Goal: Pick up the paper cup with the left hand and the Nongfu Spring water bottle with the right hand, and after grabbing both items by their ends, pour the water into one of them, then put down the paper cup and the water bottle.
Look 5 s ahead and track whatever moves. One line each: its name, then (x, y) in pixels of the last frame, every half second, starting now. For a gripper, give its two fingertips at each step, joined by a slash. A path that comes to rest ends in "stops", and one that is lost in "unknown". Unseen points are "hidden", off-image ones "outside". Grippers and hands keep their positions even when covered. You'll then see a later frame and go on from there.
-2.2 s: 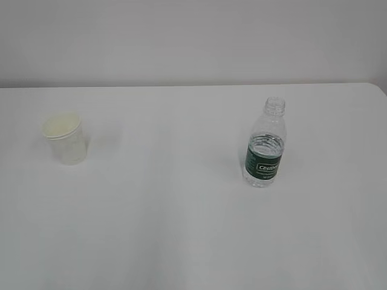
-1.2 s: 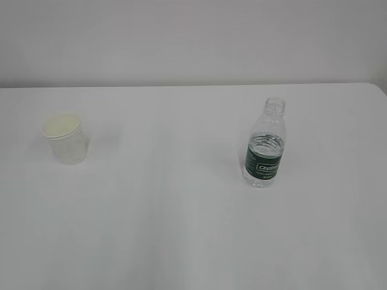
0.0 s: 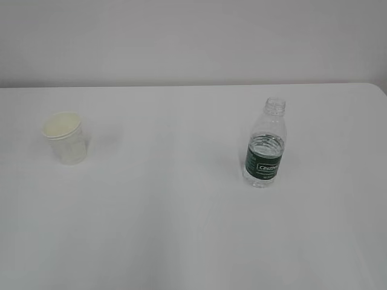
robot's left gripper: outside outside outside outside outside outside outside outside (11, 117)/(38, 119) (27, 128)/(52, 132) (31, 130)/(55, 133)
robot's right gripper: outside outside outside outside outside outside (336, 89)/(371, 81) (321, 134)/(353, 126) (308, 167)/(337, 161) (305, 177)/(333, 172) (307, 168)/(335, 164)

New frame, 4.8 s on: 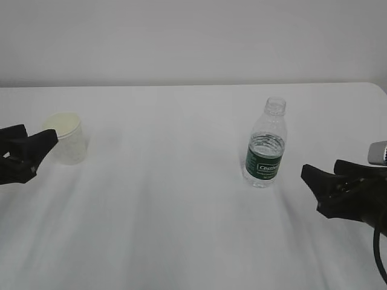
clear water bottle with green label: (266, 146) (266, 146) (266, 146) (266, 146) (266, 146) (267, 145) (269, 142) (271, 141) (271, 140) (274, 138) (275, 137)
robot's right gripper: (304, 171)/(333, 167) (299, 165)/(328, 160) (277, 174)/(304, 166) (263, 172)/(289, 162) (254, 167)/(282, 155) (248, 155)/(275, 144) (249, 147)/(276, 137) (248, 149)/(274, 139) (247, 150)/(272, 141) (251, 148)/(270, 142) (252, 148)/(268, 142)

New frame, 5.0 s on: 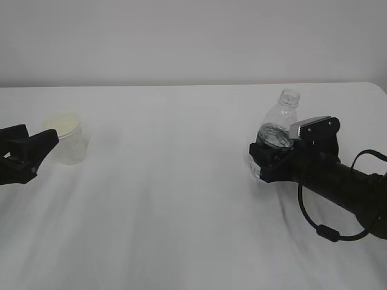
clear water bottle with green label: (275, 137) (289, 123) (304, 109) (318, 96) (319, 101) stops
robot's left gripper: (32, 130)/(56, 134) (32, 130)/(56, 134) (32, 130)/(56, 134) (32, 130)/(56, 134) (11, 126)/(46, 126) (20, 148)/(54, 148) (35, 153)/(66, 153) (51, 148)/(80, 148) (57, 140)/(85, 140) (60, 140)/(87, 141) (64, 136)/(88, 137)
robot's right gripper: (252, 148)/(268, 142) (260, 136)/(278, 129) (277, 126)/(297, 116) (289, 113)/(310, 103) (289, 122)/(310, 109) stops

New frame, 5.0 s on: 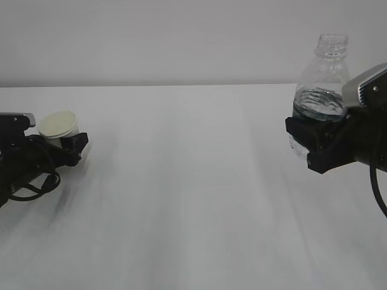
white paper cup: (64, 137) (68, 137) (86, 129) (109, 140) (177, 169) (223, 161) (247, 170) (262, 184) (265, 184) (266, 184) (268, 190)
clear water bottle with green label: (318, 102) (318, 102) (318, 102) (320, 101) (320, 101) (329, 100) (334, 99) (339, 99) (349, 95) (365, 87) (364, 92)
robot's left gripper: (63, 136)/(87, 136) (68, 137)/(88, 137) (92, 129)/(109, 133) (118, 140)/(130, 148) (189, 166)/(198, 183) (235, 160)/(246, 182) (253, 164)/(264, 188) (271, 183)/(284, 210) (273, 180)/(286, 206) (273, 179)/(286, 206) (279, 185)/(291, 214)
robot's right gripper: (289, 122)/(310, 109) (289, 122)/(310, 109) (289, 122)/(310, 109) (290, 121)/(311, 108) (290, 121)/(311, 108) (298, 125)/(320, 112) (305, 121)/(327, 106) (310, 124)/(332, 109) (317, 121)/(340, 103) (333, 112)/(358, 96) (332, 119)/(357, 101)

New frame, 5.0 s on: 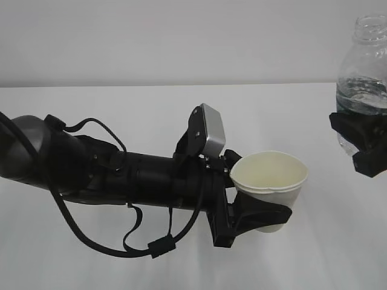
white paper cup: (268, 190) (272, 194) (273, 198) (273, 198) (273, 199) (279, 203) (285, 208) (280, 209) stops
clear water bottle with green label: (364, 92) (358, 105) (357, 112) (357, 116) (357, 119) (356, 122) (356, 127) (355, 134) (355, 139) (354, 143) (354, 136)
robot's left gripper: (279, 185)/(291, 214) (281, 188)/(293, 217) (282, 193)/(293, 224) (283, 193)/(294, 224) (283, 193)/(294, 224) (284, 195)/(295, 226) (295, 203)/(306, 236) (286, 205)/(298, 237) stops
robot's right gripper: (332, 119)/(357, 101) (330, 130)/(352, 108) (332, 137)/(352, 113) (332, 139)/(351, 113) (333, 143)/(350, 116) (333, 144)/(349, 116) (338, 150)/(351, 121) (340, 155)/(350, 125) (341, 158)/(349, 127) (346, 160)/(353, 129) (348, 151)/(353, 119)

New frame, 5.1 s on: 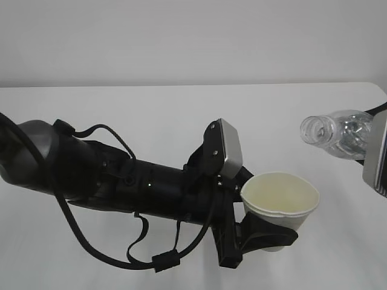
clear water bottle with green label: (354, 134) (354, 140) (355, 142) (355, 141) (356, 142) (357, 144) (357, 135) (357, 125) stops
robot's left gripper: (286, 205)/(297, 237) (287, 205)/(298, 237) (289, 206)/(300, 239) (290, 207)/(301, 240) (291, 207)/(301, 240) (293, 208)/(303, 242) stops
robot's right gripper: (348, 152)/(353, 120) (349, 154)/(352, 122) (351, 153)/(352, 121) (352, 152)/(352, 120) (353, 152)/(353, 120) (356, 152)/(354, 121) (357, 143)/(355, 112) (357, 131)/(356, 99) stops

